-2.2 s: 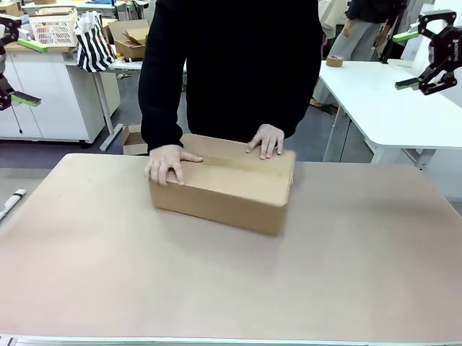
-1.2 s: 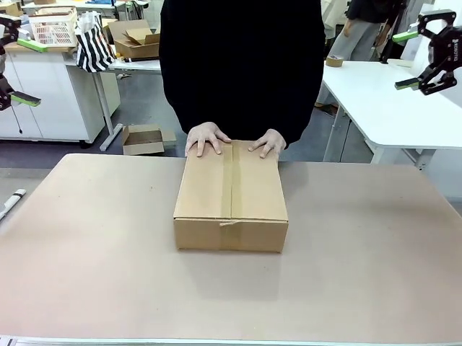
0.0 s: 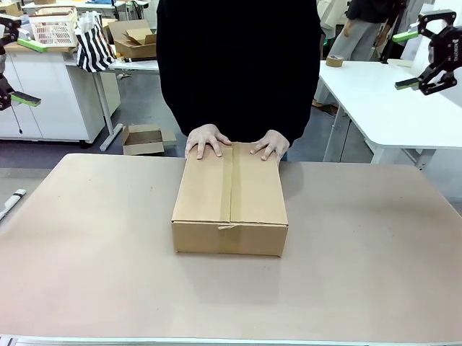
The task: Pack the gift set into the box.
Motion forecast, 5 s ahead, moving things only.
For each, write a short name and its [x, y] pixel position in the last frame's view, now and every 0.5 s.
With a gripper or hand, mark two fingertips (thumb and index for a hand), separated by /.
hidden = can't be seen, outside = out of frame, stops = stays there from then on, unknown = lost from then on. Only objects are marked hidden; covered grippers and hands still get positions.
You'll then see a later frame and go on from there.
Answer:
hand on the left: [232, 143]/[220, 155] [231, 143]/[219, 155] [231, 143]/[219, 155] [230, 143]/[219, 156] [231, 143]/[220, 155] [231, 143]/[220, 155] [231, 143]/[220, 155] [231, 143]/[219, 155] [230, 143]/[219, 155] [230, 143]/[219, 155] [244, 141]/[235, 150]
hand on the right: [251, 152]/[263, 159] [251, 152]/[263, 159] [251, 152]/[262, 159] [250, 153]/[262, 159] [251, 152]/[263, 159] [251, 152]/[263, 159] [251, 152]/[263, 159] [251, 152]/[263, 159] [251, 152]/[263, 159] [251, 152]/[263, 159] [262, 144]/[271, 152]
robot's left gripper: [47, 53]/[41, 101] [58, 60]/[49, 99] [72, 92]/[69, 105] [80, 101]/[78, 107] [139, 150]/[146, 136] [137, 153]/[145, 138] [173, 187]/[182, 160] [191, 199]/[201, 174] [193, 199]/[202, 178] stops
robot's right gripper: [397, 84]/[394, 41] [386, 81]/[382, 41] [357, 105]/[362, 93] [351, 122]/[361, 118] [293, 170]/[292, 188] [279, 174]/[279, 195] [248, 168]/[249, 193] [256, 174]/[254, 195] stops

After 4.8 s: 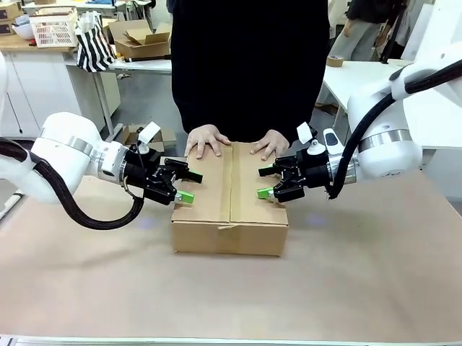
brown packing tape roll: [334, 61] [334, 61] [334, 61] [340, 60] [333, 56] [293, 50] [273, 68] [262, 81] [254, 89] [246, 100] [239, 112]
hand on the left: [230, 143]/[219, 155] [264, 137]/[261, 142] [287, 138]/[280, 146] [295, 130]/[283, 137] [291, 104]/[285, 116] [282, 42]/[292, 61] [271, 44]/[276, 59] [261, 57]/[263, 65] [252, 66]/[254, 67] [244, 88]/[247, 93] [236, 114]/[242, 125]
hand on the right: [251, 152]/[263, 159] [278, 131]/[284, 142] [312, 81]/[320, 84] [336, 55]/[342, 57] [331, 52]/[337, 60] [297, 45]/[303, 67] [275, 54]/[282, 73] [263, 64]/[264, 81] [256, 72]/[247, 90] [246, 85]/[237, 98] [237, 98]/[228, 106]

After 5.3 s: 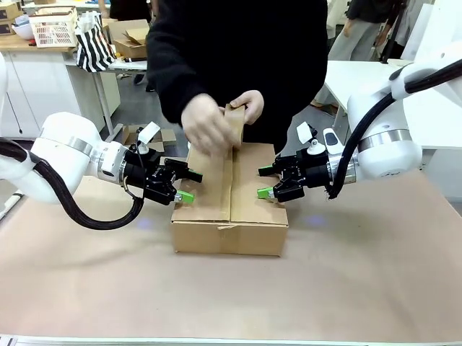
brown packing tape roll: [234, 120] [232, 134] [231, 142] [232, 134] [233, 125] [233, 117] [231, 122] [232, 134] [241, 135] [265, 142] hidden
hand on the left: [231, 130]/[238, 144] [237, 221]/[237, 230] [240, 244]/[235, 249] [237, 192]/[236, 202] [234, 141]/[237, 154] [233, 108]/[238, 125] [236, 118]/[238, 131] [237, 128]/[241, 142] [237, 136]/[242, 146] [234, 141]/[239, 149] outside
hand on the right: [231, 105]/[222, 110] [232, 127]/[218, 123] [229, 137]/[219, 134] [229, 127]/[221, 127] [230, 116]/[224, 121] [230, 108]/[225, 114] [231, 115]/[226, 121] [234, 126]/[228, 132] [239, 126]/[242, 136] [258, 134]/[268, 145] outside

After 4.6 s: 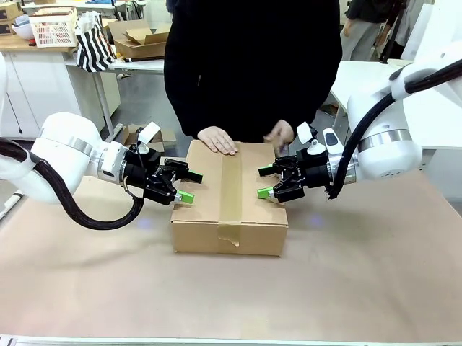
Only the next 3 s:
hand on the right: [266, 139]/[276, 149] outside outside outside outside outside [299, 159]/[305, 163]
robot's left gripper: [194, 199]/[203, 179] [194, 199]/[203, 179] [194, 199]/[203, 179] [194, 199]/[203, 179] [187, 180]/[195, 172] [144, 149]/[151, 155] [93, 135]/[102, 151]
robot's right gripper: [258, 174]/[257, 193] [258, 174]/[257, 193] [258, 174]/[257, 193] [258, 174]/[257, 193] [276, 155]/[273, 167] [363, 148]/[371, 141] [401, 179]/[429, 164]

